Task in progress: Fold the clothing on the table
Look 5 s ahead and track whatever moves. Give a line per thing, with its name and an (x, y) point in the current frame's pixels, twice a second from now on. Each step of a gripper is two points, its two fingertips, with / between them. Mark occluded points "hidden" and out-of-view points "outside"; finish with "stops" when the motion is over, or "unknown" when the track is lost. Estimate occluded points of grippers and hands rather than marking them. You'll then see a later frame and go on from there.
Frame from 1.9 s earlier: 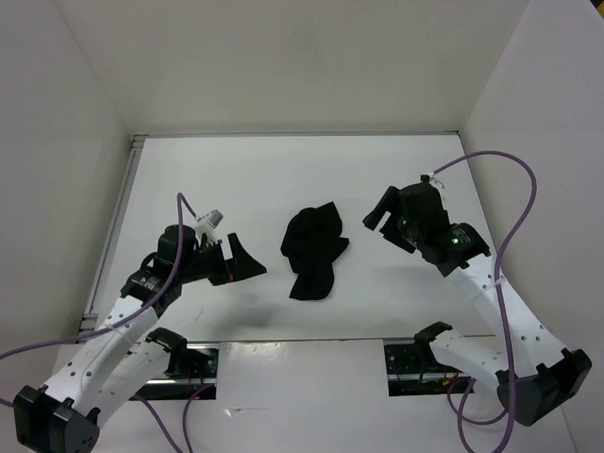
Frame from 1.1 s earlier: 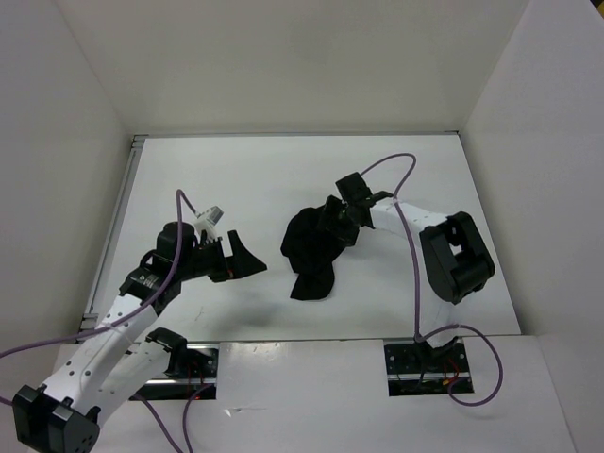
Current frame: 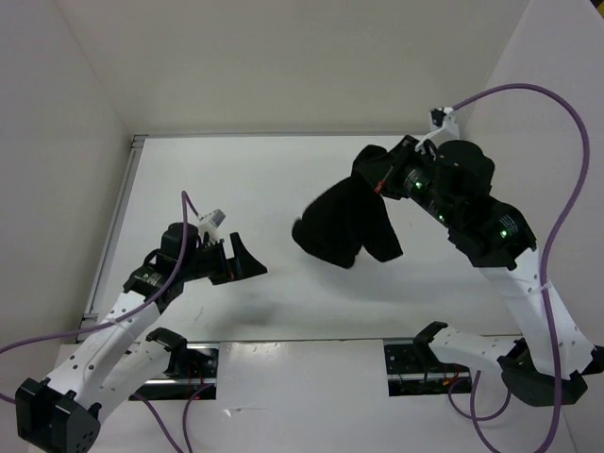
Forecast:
black skirt: (348, 215) (342, 259) (336, 259) (337, 258) (345, 255) (353, 255) (333, 256) (317, 245) stops
robot's left gripper: (245, 273)/(265, 269) (245, 275)/(265, 270) (245, 277)/(265, 272) (245, 278)/(265, 273) (247, 278)/(267, 273) (250, 282)/(270, 276) (251, 284)/(271, 277) (245, 272)/(266, 266) (281, 254)/(297, 254) (284, 249)/(304, 253) (283, 245)/(297, 249)
robot's right gripper: (359, 163)/(359, 163) (307, 176)/(326, 180) (353, 235)/(372, 241) (363, 269)/(379, 274) (350, 235)/(350, 235) (351, 229)/(351, 229) (354, 199)/(354, 199) (325, 182)/(338, 190) (324, 216)/(339, 222) (330, 247)/(345, 254) (330, 264)/(345, 270)

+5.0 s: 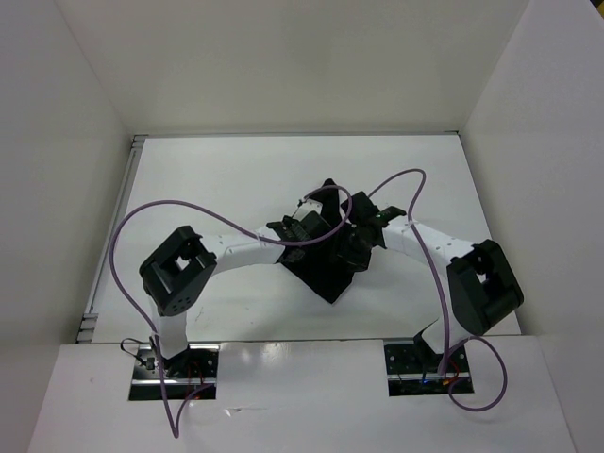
black skirt: (318, 243) (317, 243) (309, 243) (295, 243) (281, 247) (272, 251) (274, 270) (276, 278) (277, 277) (277, 277) (294, 261)
robot's left gripper: (283, 245)/(297, 249) (292, 243)/(292, 243) (267, 230)/(267, 230) (237, 242)/(237, 242) (230, 236)/(230, 236) (232, 235)/(232, 235) (243, 241)/(243, 241) (248, 238)/(248, 238) (249, 238)/(249, 238) (249, 238)/(249, 238) (255, 233)/(255, 233)
robot's right gripper: (330, 264)/(345, 270) (337, 278)/(339, 279) (338, 280)/(338, 280) (333, 286)/(333, 286) (316, 254)/(324, 257) (305, 243)/(305, 243) (322, 286)/(332, 289) (326, 236)/(341, 239) (322, 242)/(332, 244) (325, 252)/(325, 252) (341, 223)/(341, 223)

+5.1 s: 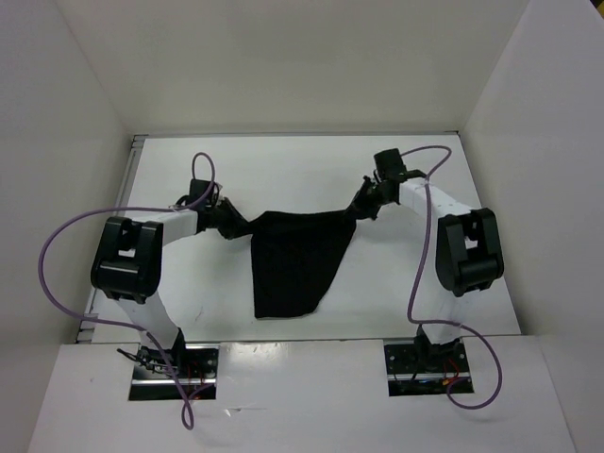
black skirt: (297, 259) (304, 248) (307, 243) (304, 253) (301, 264) (303, 269) (306, 270) (308, 270) (310, 270) (314, 272) (317, 274)
robot's left gripper: (255, 229)/(256, 229) (242, 208)/(251, 189) (272, 216)/(272, 216) (257, 208)/(270, 207) (266, 213)/(270, 214) (263, 219)/(271, 221) (272, 226)/(281, 229) (276, 228)/(285, 230) (287, 232)/(287, 232) (264, 213)/(264, 213) (243, 210)/(255, 205)
robot's right gripper: (342, 216)/(342, 216) (351, 175)/(355, 182) (329, 231)/(329, 231) (312, 250)/(312, 250) (316, 267)/(316, 267) (323, 268)/(323, 268) (327, 269)/(327, 269) (327, 269)/(327, 269) (327, 269)/(327, 269) (329, 269)/(329, 269) (333, 271)/(344, 273)

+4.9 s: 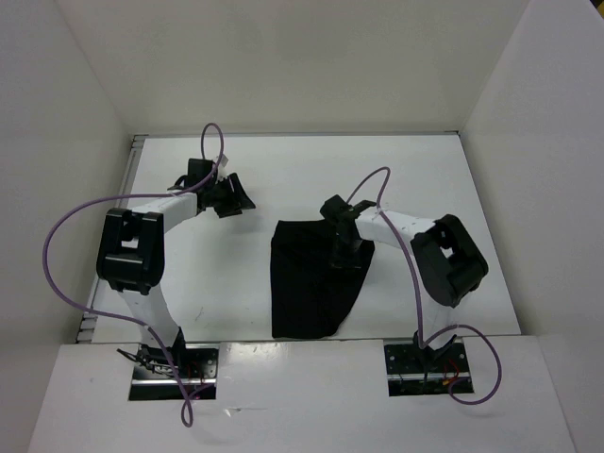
robot's left gripper: (243, 211)/(255, 206) (266, 221)/(275, 219) (264, 226)/(273, 225) (263, 229)/(272, 228) (262, 229)/(271, 228) (260, 232)/(270, 230) (285, 229)/(285, 229) (299, 238)/(299, 238) (290, 255)/(290, 255) (279, 239)/(285, 237) (270, 227)/(276, 225)
robot's right gripper: (336, 277)/(339, 277) (320, 210)/(333, 209) (315, 231)/(327, 228) (317, 237)/(326, 234) (317, 224)/(317, 224) (316, 201)/(332, 199) (364, 207)/(364, 207) (352, 219)/(355, 219) (347, 210)/(349, 211) (357, 199)/(367, 201) (355, 212)/(365, 214)

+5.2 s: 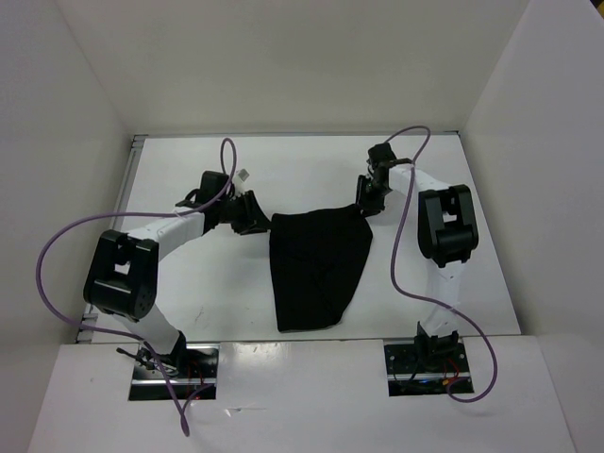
black skirt: (317, 265) (316, 266) (315, 266) (310, 256) (296, 219) (317, 149) (300, 202) (297, 218) (303, 187) (304, 242) (303, 273)
robot's left gripper: (267, 229)/(273, 226) (257, 231)/(269, 225) (263, 225)/(271, 220) (268, 219)/(268, 219) (258, 170)/(258, 170) (238, 124)/(238, 124) (231, 143)/(231, 143) (245, 161)/(245, 161) (236, 120)/(236, 120) (250, 253)/(250, 253) (247, 258)/(247, 258)
robot's right gripper: (354, 215)/(361, 216) (353, 217)/(353, 217) (351, 217)/(351, 217) (351, 216)/(351, 216) (353, 187)/(353, 187) (367, 128)/(367, 128) (368, 166)/(368, 166) (354, 183)/(354, 183) (363, 133)/(363, 133) (344, 277)/(344, 277) (349, 287)/(349, 287)

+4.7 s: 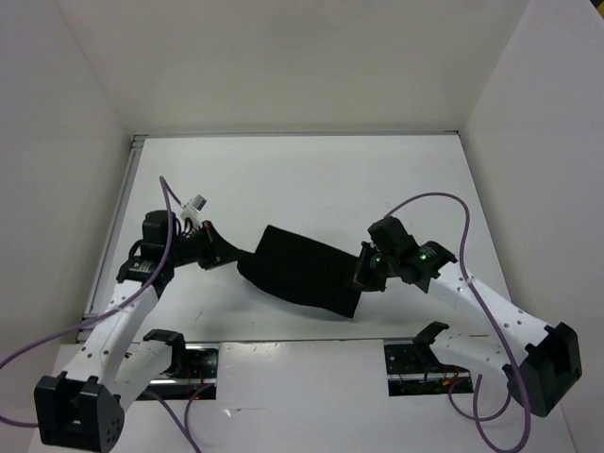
black skirt: (303, 271) (303, 274) (304, 277) (306, 277) (308, 275) (309, 274) (309, 274) (310, 265) (311, 257) (313, 253) (317, 253)
robot's left gripper: (245, 254)/(245, 254) (249, 247)/(249, 247) (263, 237)/(263, 237) (267, 236)/(267, 236) (271, 234)/(271, 234) (257, 218)/(275, 207) (244, 253)/(264, 243) (248, 261)/(269, 252) (246, 262)/(264, 254) (267, 256)/(269, 254) (270, 259)/(270, 259)
robot's right gripper: (345, 286)/(345, 286) (351, 286)/(351, 286) (356, 284)/(356, 284) (358, 279)/(358, 279) (362, 272)/(364, 273) (361, 254)/(371, 262) (338, 269)/(348, 275) (342, 273)/(353, 278) (341, 254)/(352, 258) (342, 253)/(352, 257) (336, 247)/(336, 247)

